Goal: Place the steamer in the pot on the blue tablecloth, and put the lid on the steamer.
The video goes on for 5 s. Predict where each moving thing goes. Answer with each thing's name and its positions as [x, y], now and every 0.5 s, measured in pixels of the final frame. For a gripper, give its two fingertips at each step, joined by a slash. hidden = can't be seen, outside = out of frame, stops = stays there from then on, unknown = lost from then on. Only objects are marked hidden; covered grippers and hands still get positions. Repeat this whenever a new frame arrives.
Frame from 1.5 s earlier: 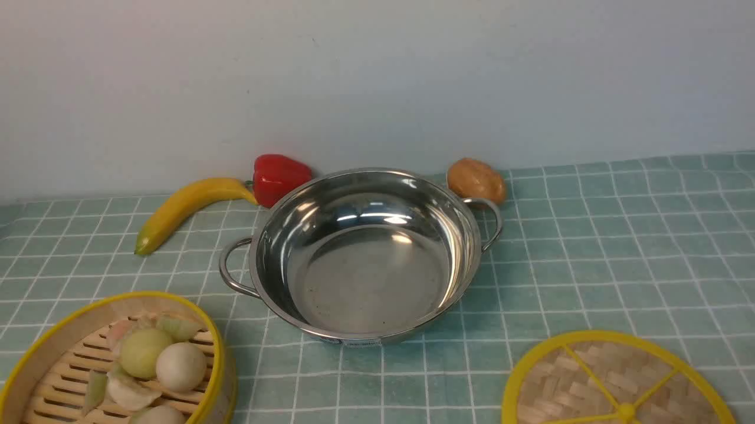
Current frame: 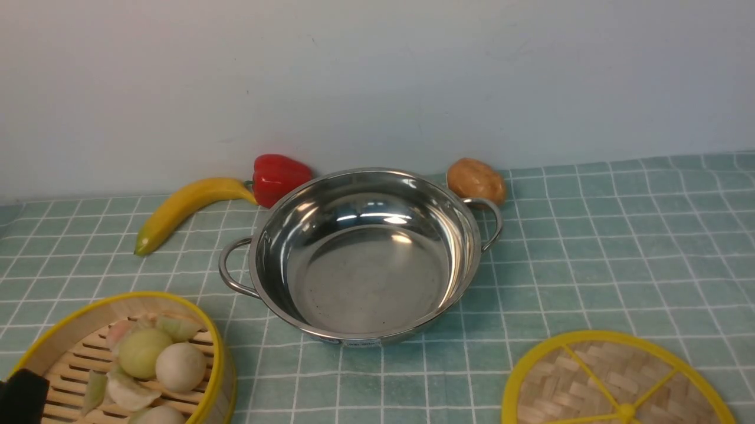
yellow-rimmed bamboo steamer with buns: [116, 384] [116, 384] [116, 384] [116, 384] [116, 384] [116, 384] [119, 378] [124, 370] [129, 362] [119, 307] [155, 233]
robot's left gripper: [17, 389]/[36, 381] outside [20, 423]/outside outside [164, 357]/[178, 376] [183, 388]/[199, 404] [191, 395]/[210, 406] [205, 414]/outside [212, 414]/[213, 415] [162, 371]/[164, 373] [202, 278]/[204, 280]

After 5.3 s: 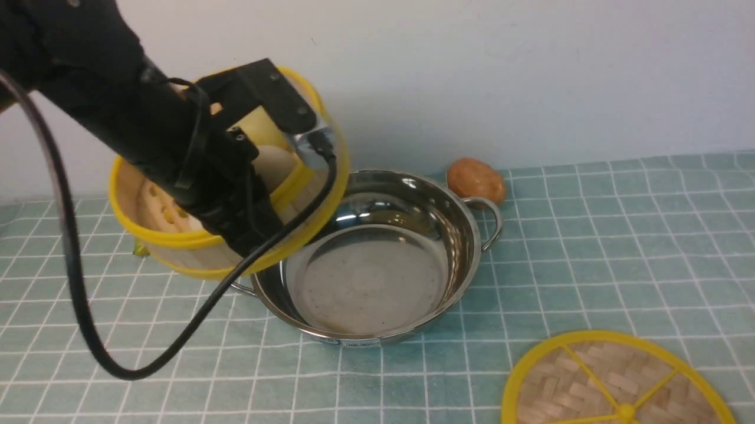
yellow-rimmed bamboo steamer with buns: [229, 173] [348, 200] [355, 230] [359, 245] [360, 250] stops
robot's left gripper: [263, 233]/[264, 235] [356, 265]/[356, 267] [368, 294]/[368, 296] [371, 303]/[372, 305] [371, 315]/[372, 319] [377, 236]/[387, 266] [377, 85]/[397, 107] [365, 53]/[380, 69] outside outside outside/[31, 398]

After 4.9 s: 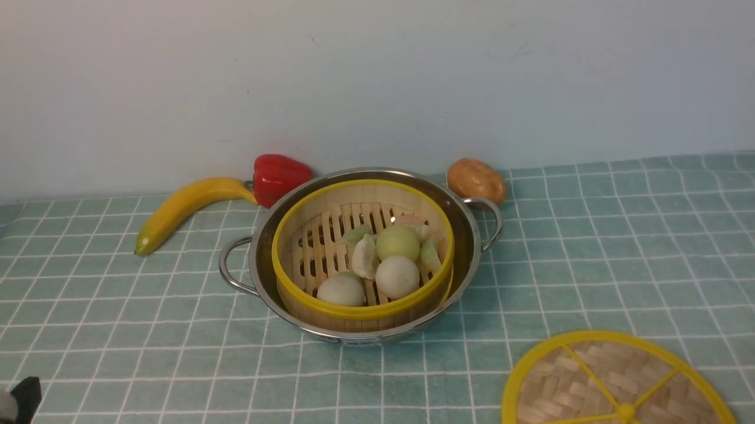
yellow-rimmed woven bamboo lid: [622, 412] [622, 412] [622, 412] [622, 412] [622, 412] [622, 412] [622, 412] [622, 412] [622, 412] [622, 412] [578, 335]
robot's left gripper: outside/[32, 387] outside stops
robot's right gripper: outside outside outside outside outside outside outside [645, 388]/[662, 374] [620, 408]/[638, 392] [622, 419]/[640, 403] [598, 390]/[613, 384]

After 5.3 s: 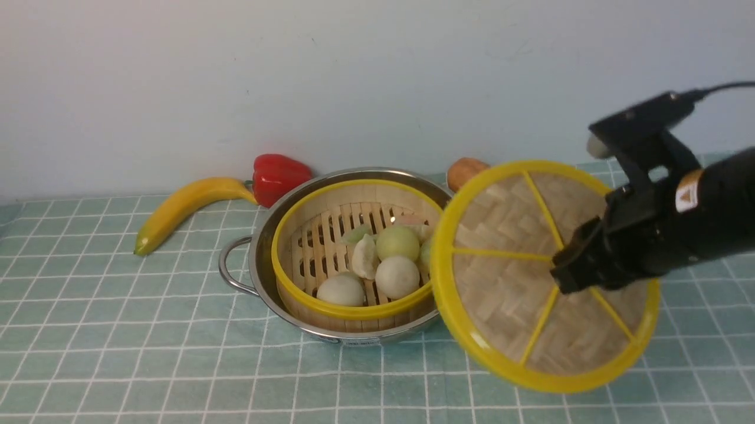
yellow-rimmed woven bamboo lid: [545, 276] [411, 219] [393, 225] [375, 231] [365, 229] [362, 222] [363, 226] [364, 233] [360, 225] [355, 217] [355, 209]
robot's right gripper: [569, 267]/[583, 260] [407, 191]/[416, 181] [382, 211]/[389, 201] [375, 217]/[381, 207] [368, 204]/[374, 193] [371, 202]/[378, 192] [368, 200]/[375, 189] [366, 214]/[372, 203] [362, 210]/[369, 200] [361, 200]/[368, 189] [361, 196]/[368, 186]

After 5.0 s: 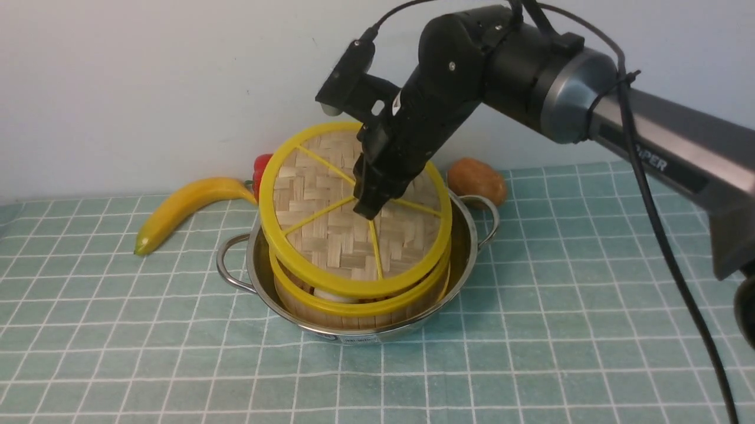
yellow-rimmed bamboo steamer with buns: [360, 253] [360, 253] [360, 253] [360, 253] [360, 253] [360, 253] [357, 249] [354, 243] stops
yellow-rimmed woven bamboo lid: [355, 208] [360, 200] [359, 201] [360, 217] [359, 225] [359, 231] [356, 230] [352, 228] stops
two-handled steel pot: [361, 253] [361, 253] [361, 253] [361, 253] [361, 253] [360, 252] [357, 247] [355, 241] stops
robot's right gripper: [363, 194]/[370, 183] [368, 182]/[375, 171] [367, 183]/[374, 173] [365, 200]/[372, 190] [363, 210]/[370, 200] [361, 210]/[366, 199] [361, 209]/[367, 198] [354, 195]/[359, 184] [339, 192]/[353, 167] [349, 199]/[360, 181] [341, 190]/[351, 174]

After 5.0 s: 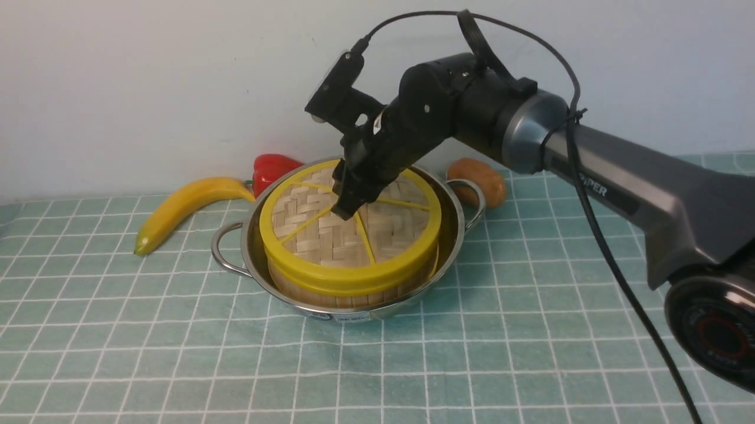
robot's right gripper: [341, 190]/[351, 174] [341, 194]/[353, 179] [343, 182]/[355, 166] [341, 107]/[356, 92] [359, 27]/[359, 27] [361, 16]/[361, 16] outside outside outside outside outside

